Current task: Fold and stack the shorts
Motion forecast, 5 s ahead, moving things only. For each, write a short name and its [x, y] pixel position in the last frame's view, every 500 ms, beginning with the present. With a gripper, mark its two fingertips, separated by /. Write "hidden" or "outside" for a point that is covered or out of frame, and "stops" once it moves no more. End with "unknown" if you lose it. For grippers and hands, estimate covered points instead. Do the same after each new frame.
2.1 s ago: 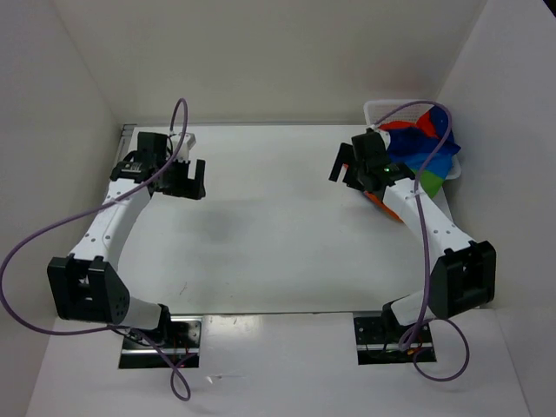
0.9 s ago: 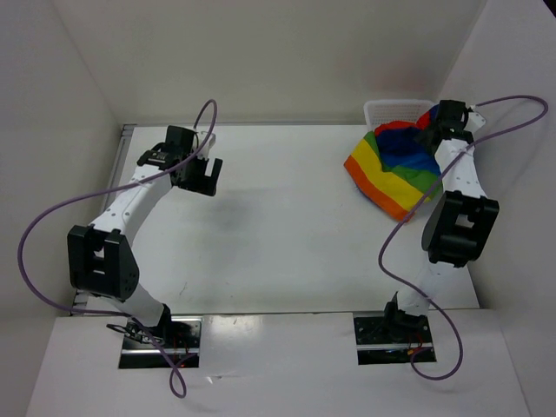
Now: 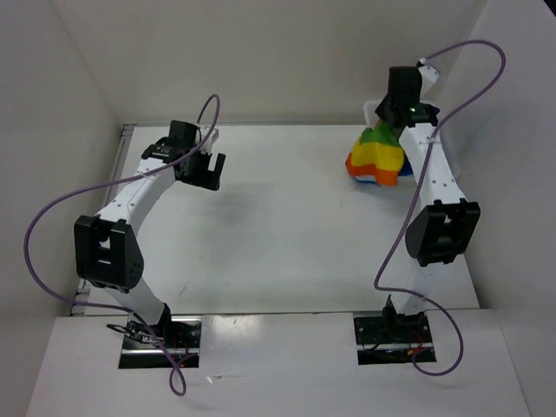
rainbow striped shorts: [382, 152] [298, 94] [258, 198] [255, 196] [255, 195] [256, 184] [249, 166] [238, 155] [236, 154] [238, 152] [254, 146]
robot's left gripper: [193, 180]/[218, 187] [165, 155]/[193, 158] [147, 150]/[175, 150] [186, 216]/[207, 216] [218, 248]/[236, 251] [227, 235]/[227, 235] [203, 121]/[203, 121] [216, 90]/[216, 90] [224, 91]/[224, 91] [226, 96]/[226, 96] [224, 98]/[224, 98]
robot's right gripper: [389, 111]/[389, 111] [348, 34]/[348, 34] [278, 200]/[306, 200] [297, 187]/[324, 193] [300, 203]/[326, 209] [304, 203]/[327, 209] [308, 192]/[330, 200] [255, 197]/[279, 193] [212, 197]/[239, 190] [211, 174]/[231, 176] [283, 172]/[283, 172]

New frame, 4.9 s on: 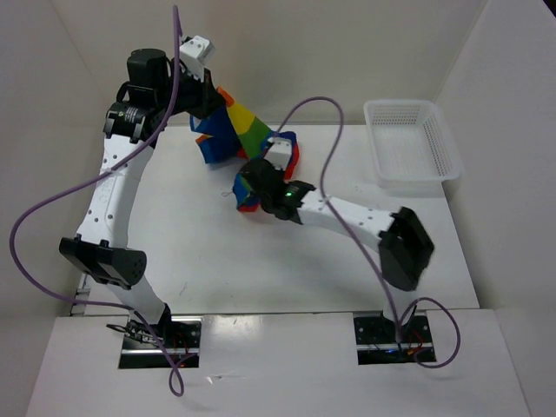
rainbow striped shorts: [242, 148] [280, 140] [279, 156] [276, 198] [271, 207] [271, 205] [270, 197] [265, 162] [250, 121] [235, 143] [255, 187]
robot's left gripper: [225, 99]/[225, 99] [236, 91]/[236, 91] [219, 109]/[219, 109] [205, 152]/[205, 152] [204, 147]/[204, 147] [205, 147]/[205, 147] [205, 147]/[205, 147] [188, 107]/[188, 107] [142, 20]/[142, 20] [115, 34]/[115, 34] [184, 100]/[184, 100]
robot's right gripper: [261, 179]/[261, 179] [331, 100]/[331, 100] [333, 137]/[334, 137] [325, 214]/[344, 220] [274, 271]/[298, 264] [260, 283]/[286, 272] [274, 273]/[275, 273] [316, 192]/[316, 192] [361, 119]/[361, 119] [346, 149]/[346, 149] [332, 152]/[332, 152]

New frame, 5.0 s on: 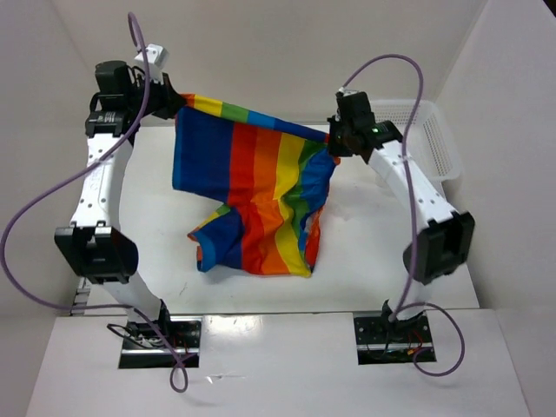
rainbow striped shorts: [255, 187] [241, 168] [222, 186] [220, 184] [215, 178] [215, 178] [215, 178] [217, 174] [235, 146] [246, 112] [235, 142]
robot's left gripper: [185, 100]/[185, 100] [182, 75]/[182, 75] [186, 107]/[186, 107] [187, 103]/[187, 103] [186, 85]/[186, 85] [186, 86]/[186, 86] [186, 86]/[186, 86] [186, 86]/[186, 86] [181, 83]/[181, 83] [119, 12]/[119, 12] [103, 20]/[103, 20]
robot's right gripper: [331, 151]/[331, 151] [324, 158]/[328, 158] [314, 186]/[330, 194] [295, 192]/[301, 208] [297, 182]/[301, 199] [282, 187]/[283, 205] [277, 187]/[277, 207] [281, 184]/[281, 186] [343, 115]/[343, 115] [367, 89]/[367, 89] [375, 108]/[375, 108]

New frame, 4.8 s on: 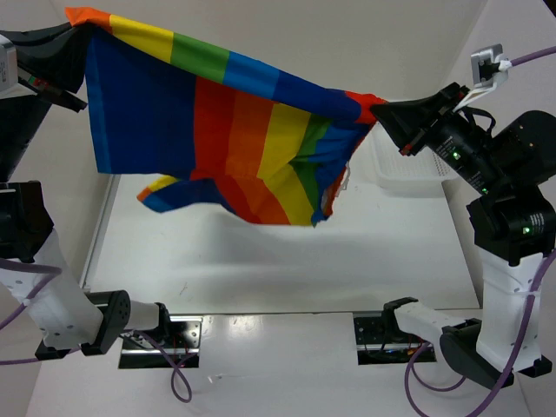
rainbow striped shorts: [231, 123] [242, 179] [253, 210] [251, 196] [252, 189] [255, 198] [257, 212] [259, 224] [261, 230] stops
robot's left gripper: [92, 14]/[92, 14] [164, 55]/[164, 55] [190, 123]/[190, 123] [185, 109]/[185, 109] [183, 106]/[183, 106] [182, 133]/[182, 133] [188, 190]/[188, 190] [196, 244]/[196, 244] [193, 247]/[205, 252] [188, 260]/[204, 261] [198, 263]/[206, 263]
robot's right gripper: [374, 103]/[374, 103] [349, 133]/[349, 133] [321, 153]/[321, 153] [317, 134]/[317, 134] [313, 127]/[313, 127] [320, 131]/[320, 131] [328, 176]/[328, 176] [337, 210]/[337, 210] [333, 202]/[352, 208] [318, 205]/[330, 208] [318, 204]/[337, 210]

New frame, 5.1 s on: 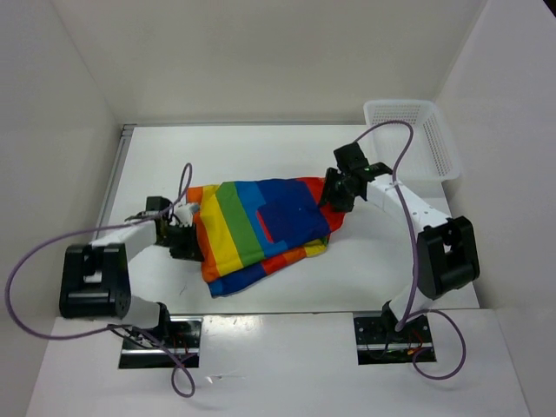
rainbow striped shorts: [261, 229] [262, 206] [262, 195] [262, 194] [262, 194] [263, 197] [263, 199] [262, 196] [252, 195] [257, 197] [264, 199]
robot's left gripper: [203, 259]/[203, 259] [185, 184]/[202, 184] [187, 221]/[199, 219] [194, 218]/[199, 217] [192, 194]/[192, 194] [197, 210]/[197, 210] [198, 216]/[198, 216] [195, 196]/[195, 196] [195, 195]/[195, 195] [195, 199]/[195, 199] [199, 231]/[199, 231]
robot's right gripper: [320, 205]/[333, 209] [314, 188]/[327, 193] [315, 180]/[330, 186] [316, 184]/[332, 190] [317, 184]/[333, 189] [332, 205]/[353, 217] [335, 214]/[343, 220] [341, 180]/[341, 180] [300, 194]/[300, 194] [336, 225]/[336, 225] [340, 206]/[340, 206]

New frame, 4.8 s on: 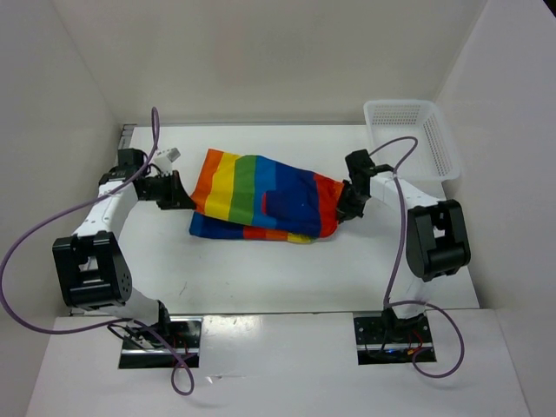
rainbow striped shorts: [262, 198] [265, 201] [268, 203] [268, 204] [268, 205] [268, 205] [268, 205] [268, 205] [259, 212] [249, 216] [248, 215]
robot's left gripper: [196, 207]/[196, 207] [193, 244]/[205, 240] [209, 196]/[209, 196] [218, 236]/[218, 236] [228, 188]/[229, 189] [269, 205]/[269, 205] [270, 189]/[270, 189] [270, 171]/[270, 171] [262, 180]/[262, 180] [248, 181]/[248, 181] [250, 173]/[250, 173]
robot's right gripper: [338, 219]/[338, 219] [342, 210]/[346, 212] [327, 188]/[327, 188] [319, 227]/[319, 227] [320, 178]/[344, 187] [336, 199]/[357, 211] [332, 200]/[345, 209] [337, 202]/[341, 205] [330, 206]/[344, 213] [311, 211]/[329, 216] [320, 196]/[324, 198]

